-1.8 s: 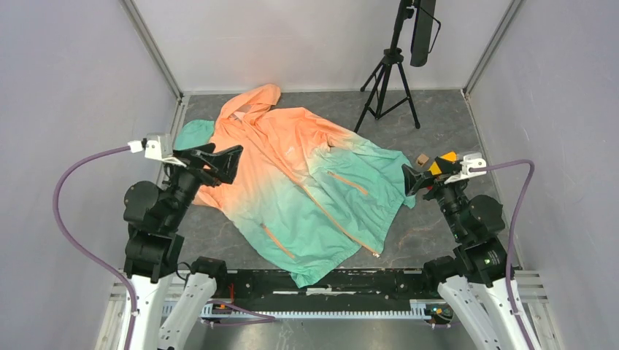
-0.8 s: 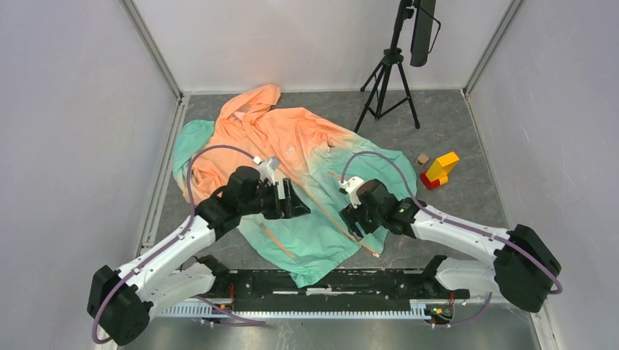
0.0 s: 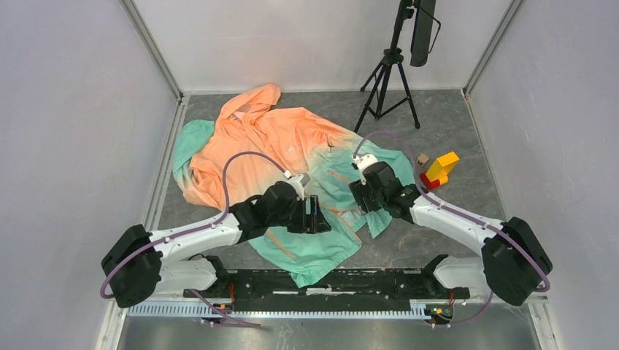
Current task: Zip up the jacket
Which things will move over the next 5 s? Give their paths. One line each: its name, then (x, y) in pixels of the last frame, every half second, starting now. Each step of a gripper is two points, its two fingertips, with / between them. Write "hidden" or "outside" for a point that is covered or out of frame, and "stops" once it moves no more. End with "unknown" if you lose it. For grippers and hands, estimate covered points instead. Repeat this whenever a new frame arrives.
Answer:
robot's left gripper: (313, 227)/(330, 227) (311, 220)/(330, 220) (311, 223)/(329, 222) (318, 229)/(333, 226) (326, 239)/(334, 234) (333, 244)/(340, 240) (341, 241)/(343, 241) (338, 244)/(338, 244) stops
robot's right gripper: (360, 203)/(376, 194) (349, 229)/(353, 225) (355, 239)/(361, 235) (352, 235)/(352, 235) (343, 229)/(343, 229) (341, 229)/(341, 229) (340, 229)/(340, 229) (351, 226)/(361, 219) (341, 233)/(351, 227) (338, 238)/(343, 236) (339, 237)/(339, 237)

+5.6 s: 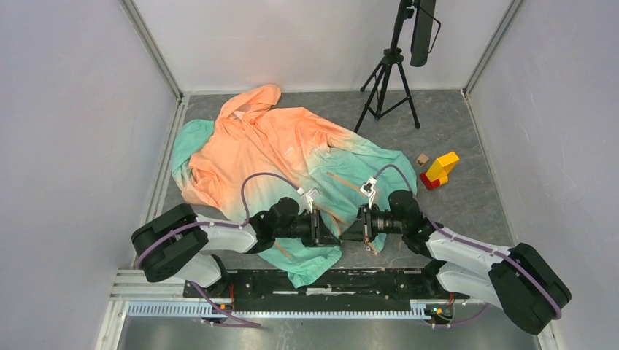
robot's left gripper: (338, 243)/(340, 243) (335, 244)/(335, 244) (331, 244)/(331, 244) (331, 243)/(331, 243) (331, 243)/(331, 243) (330, 238)/(330, 238) (326, 231)/(326, 231) (332, 230)/(332, 230) (329, 230)/(329, 230) (330, 225)/(330, 225) (331, 221)/(331, 221)
robot's right gripper: (340, 237)/(340, 237) (346, 228)/(354, 224) (368, 235)/(373, 231) (370, 243)/(377, 238) (367, 242)/(372, 238) (353, 229)/(353, 229) (342, 219)/(342, 219) (332, 218)/(332, 218) (342, 204)/(342, 204) stops

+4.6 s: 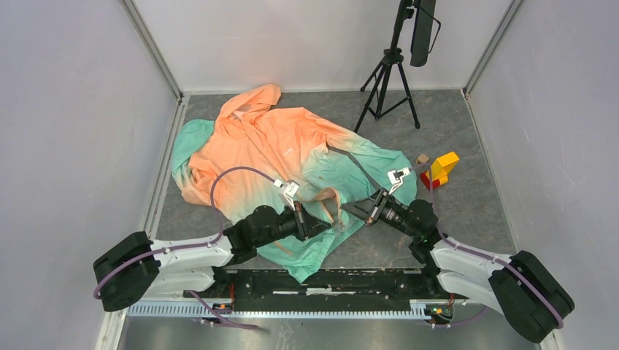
robot's left gripper: (330, 224)/(330, 224) (331, 221)/(331, 221) (332, 221)/(332, 221) (333, 220)/(333, 220) (333, 220)/(333, 220) (333, 216)/(333, 216) (333, 215)/(333, 215) (332, 219)/(332, 219) (313, 228)/(313, 228) stops
robot's right gripper: (342, 204)/(342, 204) (341, 203)/(341, 203) (340, 202)/(340, 202) (340, 202)/(340, 202) (340, 199)/(340, 199) (338, 198)/(338, 198) (338, 198)/(338, 198) (339, 195)/(339, 195) (341, 218)/(344, 217) (347, 234)/(353, 227) (338, 228)/(347, 221)

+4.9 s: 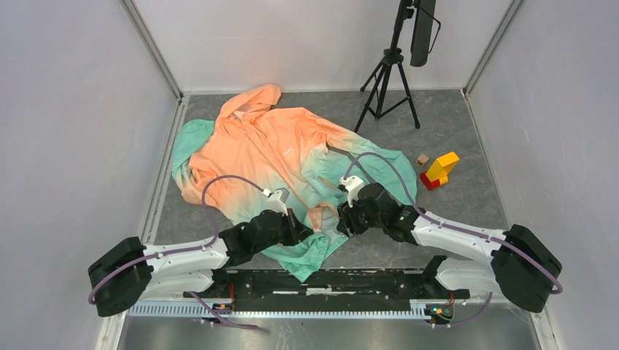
robot's right gripper: (338, 227)/(347, 220) (338, 229)/(347, 222) (344, 229)/(351, 225) (346, 235)/(352, 232) (347, 232)/(352, 230) (343, 232)/(349, 229) (343, 230)/(345, 229) (337, 230)/(337, 230) (333, 233)/(333, 233) (330, 225)/(330, 225) (330, 225)/(330, 225)

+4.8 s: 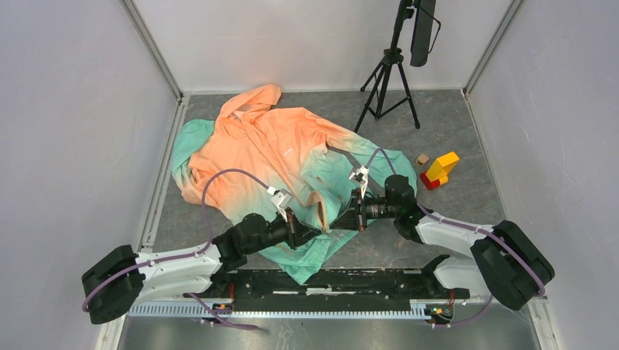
robot's left gripper: (320, 230)/(320, 230) (319, 229)/(319, 229) (319, 230)/(319, 230) (319, 228)/(319, 228) (320, 229)/(320, 229) (320, 227)/(320, 227) (320, 228)/(320, 228) (321, 231)/(321, 231) (325, 232)/(325, 232) (331, 237)/(331, 237) (333, 246)/(333, 246)

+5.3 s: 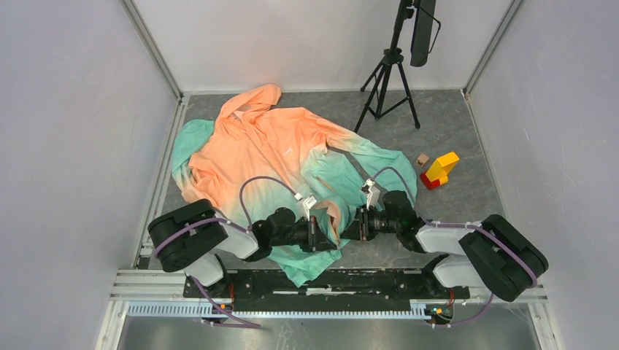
robot's right gripper: (341, 235)/(343, 234) (343, 226)/(359, 214) (339, 245)/(342, 214) (340, 252)/(338, 235) (337, 246)/(336, 230) (339, 251)/(336, 234) (335, 250)/(332, 234) (333, 247)/(332, 234) (334, 246)/(333, 235) stops

